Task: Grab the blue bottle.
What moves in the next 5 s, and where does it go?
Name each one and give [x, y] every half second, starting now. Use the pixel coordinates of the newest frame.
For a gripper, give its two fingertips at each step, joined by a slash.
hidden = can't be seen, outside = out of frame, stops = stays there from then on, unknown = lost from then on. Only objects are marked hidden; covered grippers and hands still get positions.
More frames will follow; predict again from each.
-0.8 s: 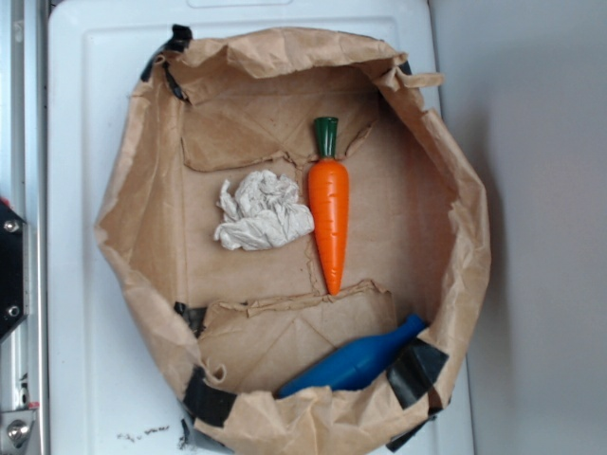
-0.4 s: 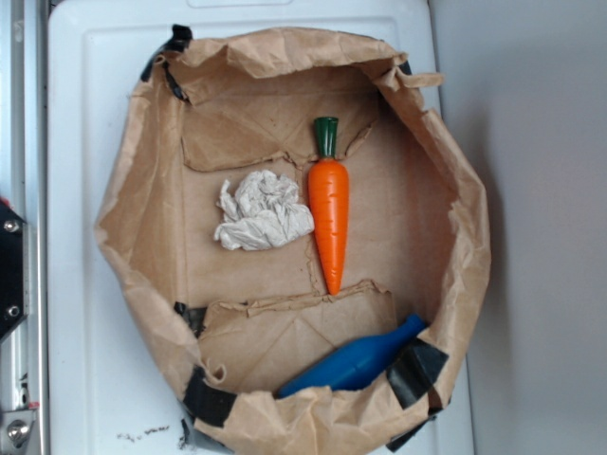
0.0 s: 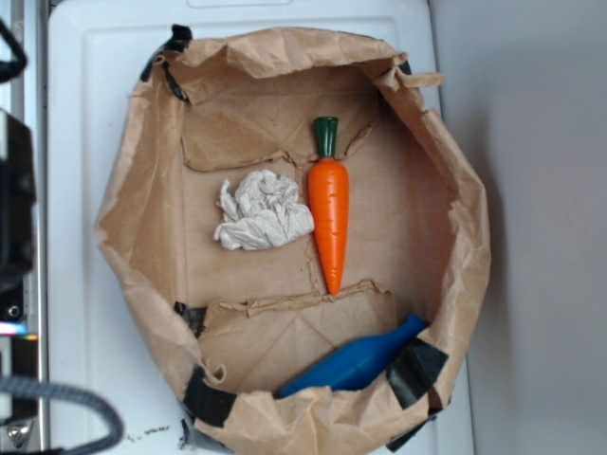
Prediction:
black robot gripper: outside outside [194, 346]/[180, 171] [272, 327]/[257, 178] [240, 372]/[216, 226] [211, 402]/[182, 253] [251, 395]/[222, 254] [301, 386]/[273, 254] [345, 378]/[317, 255] [359, 374]/[330, 259] [368, 382]/[338, 277]

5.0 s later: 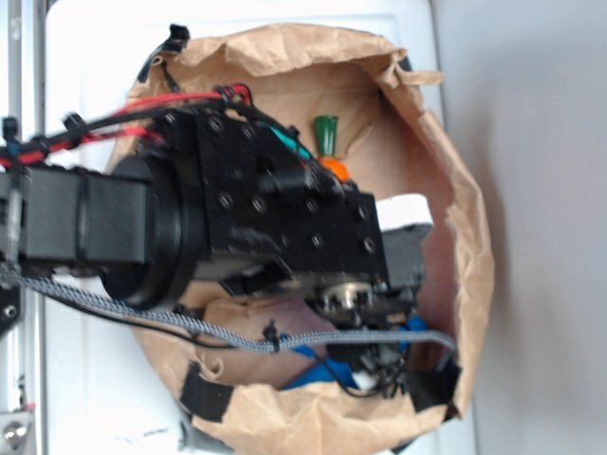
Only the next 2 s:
blue plastic bottle: [349, 367] hidden hidden hidden [298, 300]
black robot gripper: [368, 382]/[338, 277] [373, 389]/[349, 319] [347, 386]/[327, 337] [326, 357]/[305, 307] [305, 328]/[283, 277]

